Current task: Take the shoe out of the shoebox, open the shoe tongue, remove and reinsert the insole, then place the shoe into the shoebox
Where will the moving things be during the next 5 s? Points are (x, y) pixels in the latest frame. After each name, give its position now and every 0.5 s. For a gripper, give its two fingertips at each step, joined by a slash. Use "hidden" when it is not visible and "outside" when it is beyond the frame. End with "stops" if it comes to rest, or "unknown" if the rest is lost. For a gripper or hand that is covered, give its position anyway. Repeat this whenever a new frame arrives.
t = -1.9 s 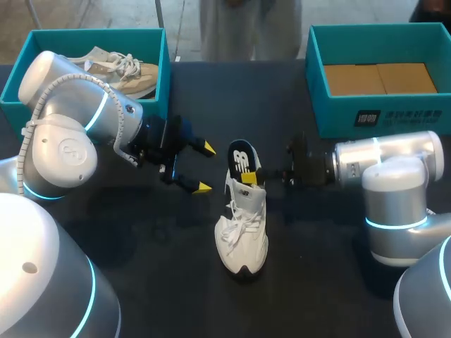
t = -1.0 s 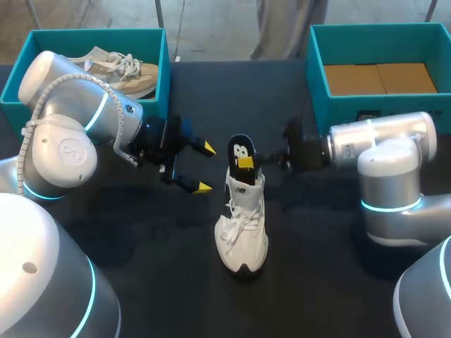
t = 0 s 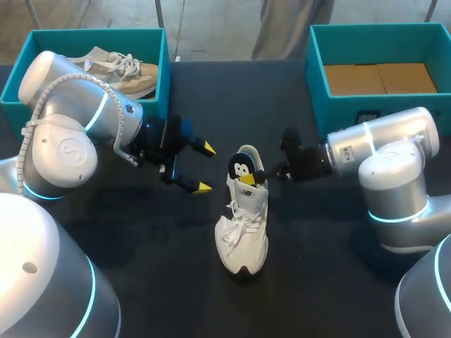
black insole with white logo: (242, 202) (242, 201) (242, 197) (241, 193) (242, 191) (243, 193) (242, 195) (242, 196) stops
robot's right gripper: (241, 183)/(242, 183) (239, 177)/(242, 174) (240, 168)/(241, 167) (239, 159)/(240, 159) (239, 166)/(242, 163) (242, 171)/(245, 168) (243, 174)/(246, 173) (245, 178)/(245, 178) (245, 188)/(245, 188) (240, 184)/(243, 182) (240, 174)/(243, 172)

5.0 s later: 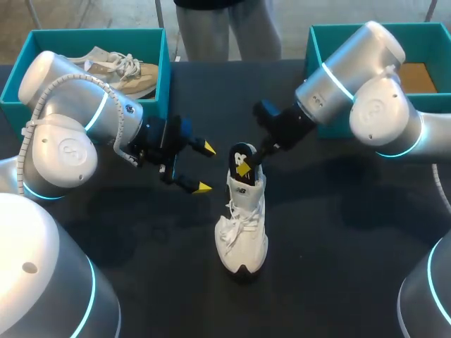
robot's left gripper: (212, 157)/(209, 188) (212, 157)/(209, 188) (212, 157)/(209, 188) (212, 157)/(209, 188) (212, 157)/(209, 188) (212, 157)/(209, 188) (212, 157)/(209, 188) (212, 157)/(209, 188) (212, 157)/(209, 188) (212, 157)/(209, 188) (208, 148)/(204, 179)
robot's right gripper: (240, 174)/(243, 172) (244, 185)/(245, 184) (243, 188)/(245, 187) (240, 176)/(246, 171) (244, 174)/(245, 173) (239, 175)/(244, 172) (238, 165)/(245, 159) (239, 148)/(247, 142) (255, 148)/(255, 147) (258, 147)/(258, 147) (262, 154)/(262, 154)

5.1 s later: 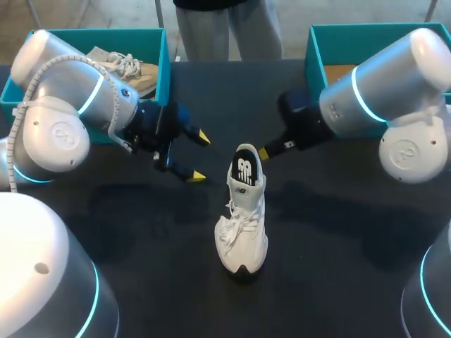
robot's left gripper: (206, 145)/(202, 176) (193, 129)/(187, 160) (176, 110)/(168, 142) (156, 98)/(150, 130) (152, 96)/(148, 128) stops
robot's right gripper: (262, 156)/(262, 156) (256, 162)/(256, 162) (252, 169)/(252, 169) (247, 175)/(247, 175) (245, 175)/(245, 175) (244, 179)/(244, 179) (244, 185)/(244, 185) (244, 170)/(244, 170) (246, 178)/(246, 178) (246, 173)/(246, 173) (248, 167)/(248, 167)

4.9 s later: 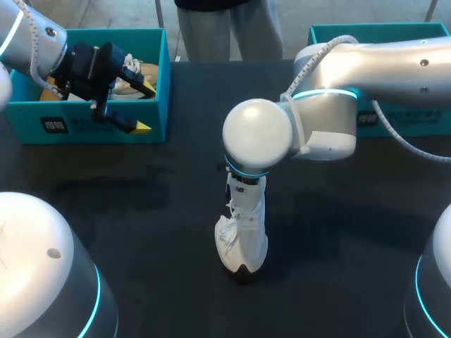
robot's right gripper: (246, 165)/(246, 165) (246, 175)/(246, 175) (247, 160)/(247, 160) (250, 166)/(250, 166) (250, 174)/(250, 174) (250, 182)/(250, 182) (251, 182)/(251, 182) (255, 174)/(255, 174) (250, 177)/(250, 177) (248, 177)/(248, 177) (250, 169)/(250, 169)

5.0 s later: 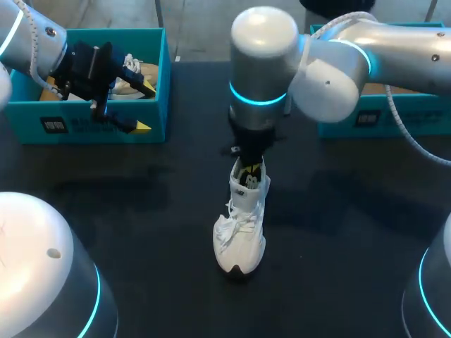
robot's right gripper: (250, 169)/(250, 169) (252, 169)/(252, 169) (250, 180)/(250, 180) (246, 187)/(246, 187) (238, 190)/(251, 191) (231, 188)/(268, 191) (233, 194)/(270, 196) (235, 192)/(272, 193) (232, 198)/(271, 199) (227, 205)/(265, 205) (231, 207)/(250, 208)

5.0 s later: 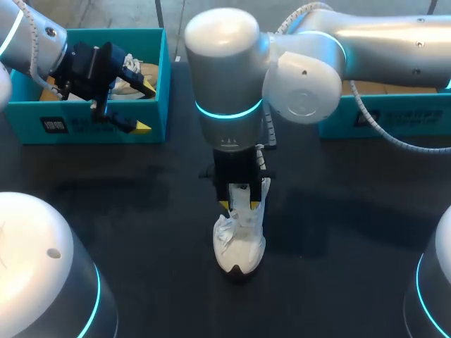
robot's right gripper: (231, 207)/(250, 208) (238, 196)/(254, 196) (239, 189)/(257, 189) (244, 187)/(249, 187) (243, 182)/(253, 182) (242, 187)/(252, 188) (243, 170)/(258, 166) (241, 157)/(255, 147) (237, 165)/(254, 134) (247, 159)/(261, 127) (248, 161)/(257, 130)

